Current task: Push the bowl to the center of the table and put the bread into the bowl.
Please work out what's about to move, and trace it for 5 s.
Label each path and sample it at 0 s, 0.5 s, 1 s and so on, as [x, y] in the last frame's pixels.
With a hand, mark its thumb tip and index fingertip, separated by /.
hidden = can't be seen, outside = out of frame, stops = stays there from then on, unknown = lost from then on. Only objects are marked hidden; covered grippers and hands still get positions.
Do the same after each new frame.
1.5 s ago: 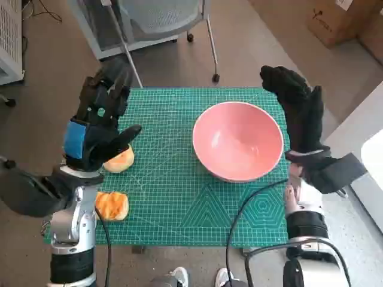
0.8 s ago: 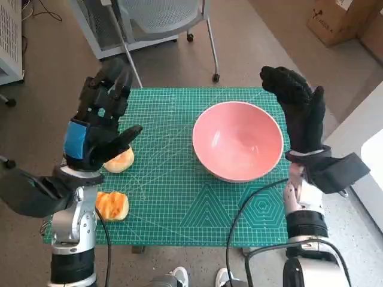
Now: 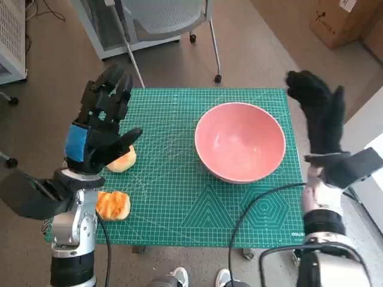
pink bowl: [238, 142] [230, 144] [222, 146] [214, 148] [204, 150] [200, 151] stops
hand on the left: [141, 130]/[129, 76] [138, 134]/[125, 79] [136, 137]/[121, 81] [132, 140]/[116, 84] [126, 144]/[108, 88] [120, 144]/[101, 88] [113, 145]/[92, 89] [101, 158]/[80, 96] [100, 184]/[91, 120] [100, 211]/[104, 149] [97, 221]/[114, 168]
hand on the right: [341, 87]/[290, 74] [318, 95]/[277, 87] [296, 102]/[264, 99] [276, 106]/[252, 107] [265, 98]/[240, 100] [269, 89]/[243, 91] [304, 63]/[265, 56] [325, 59]/[268, 41] [319, 64]/[260, 48] [316, 66]/[256, 52] [316, 65]/[256, 51]

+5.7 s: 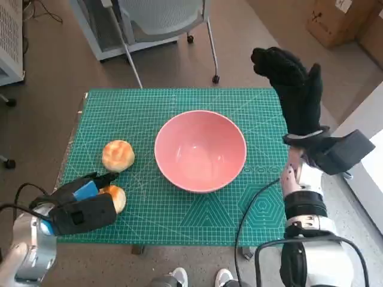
long ridged bread: [101, 202] [103, 200] [104, 189] [114, 158] [157, 125] [197, 126] [205, 149] [205, 158] [204, 163] stops
hand on the left: [103, 219]/[118, 175] [106, 217]/[122, 180] [109, 207]/[126, 173] [118, 178]/[141, 141] [156, 145]/[185, 108] [194, 142]/[223, 115] [196, 145]/[232, 113] [171, 144]/[204, 99] [143, 143]/[169, 83] [122, 151]/[142, 87] [111, 162]/[126, 105]
hand on the right: [317, 65]/[256, 51] [320, 64]/[258, 50] [320, 64]/[258, 50] [318, 67]/[256, 53] [318, 73]/[258, 58] [325, 79]/[265, 62] [329, 83]/[270, 64] [326, 85]/[268, 66] [320, 86]/[264, 68] [316, 87]/[260, 70] [314, 87]/[256, 72]

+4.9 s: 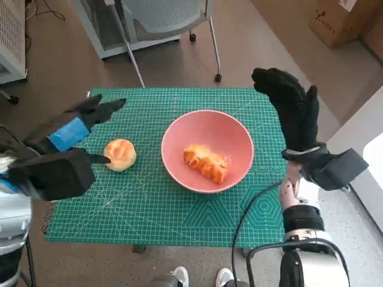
round bread bun: [119, 156] [119, 156] [119, 156] [121, 155] [124, 146] [127, 124] [153, 113] [193, 123] [209, 135] [212, 141] [215, 144]
hand on the left: [110, 161]/[125, 101] [114, 167]/[130, 120] [119, 169]/[134, 132] [124, 168]/[138, 138] [125, 160]/[142, 134] [129, 141]/[148, 113] [154, 132]/[175, 101] [188, 141]/[216, 112] [200, 150]/[232, 118] [190, 144]/[216, 103] [168, 126]/[172, 76]
hand on the right: [314, 87]/[256, 72] [315, 86]/[257, 71] [319, 85]/[261, 69] [323, 84]/[264, 67] [324, 84]/[264, 67] [322, 83]/[262, 68] [320, 83]/[260, 69] [321, 84]/[261, 69] [324, 85]/[264, 69] [327, 83]/[266, 66] [329, 77]/[267, 58]

